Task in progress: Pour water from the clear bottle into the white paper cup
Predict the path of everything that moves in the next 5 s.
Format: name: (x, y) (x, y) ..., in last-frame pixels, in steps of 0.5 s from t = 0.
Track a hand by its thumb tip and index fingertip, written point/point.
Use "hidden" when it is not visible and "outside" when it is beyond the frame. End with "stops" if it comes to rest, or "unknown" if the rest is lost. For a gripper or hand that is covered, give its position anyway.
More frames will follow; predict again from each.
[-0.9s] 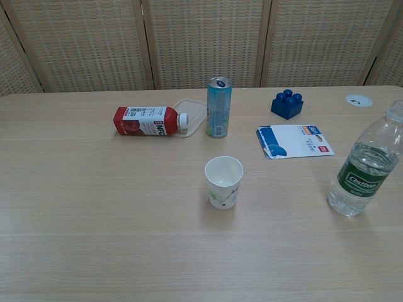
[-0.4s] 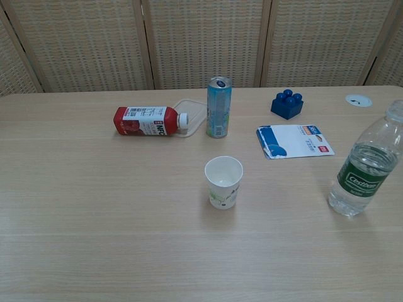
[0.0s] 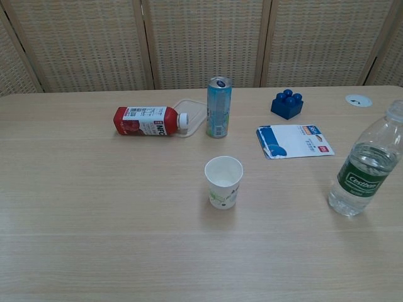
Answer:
clear water bottle with green label: (368, 161) (368, 161) (368, 161) (357, 160) (356, 159) (351, 142) (322, 121) (300, 121) (295, 125) (293, 130) (290, 131)
five-fingered robot hand: outside outside (366, 196)/(351, 145) (335, 185)/(331, 136) (330, 182)/(329, 156) (324, 168)/(322, 149) (305, 155)/(302, 130) (295, 148)/(286, 116) (300, 148)/(285, 116) (303, 151)/(287, 120) (303, 151)/(285, 120)

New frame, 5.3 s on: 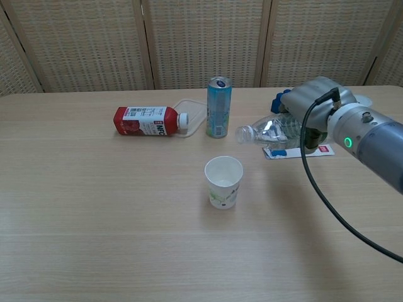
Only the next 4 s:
clear water bottle with green label: (287, 130) (286, 129) (288, 128) (292, 129) (297, 131) (295, 140) (293, 141) (302, 142) (307, 145)
five-fingered robot hand: (302, 151)/(283, 120) (303, 147)/(281, 118) (306, 147)/(283, 117) (295, 153)/(282, 122) (280, 161)/(280, 128) (276, 164)/(281, 137) (276, 167)/(280, 138) (284, 167)/(280, 125) (331, 177)/(318, 123)

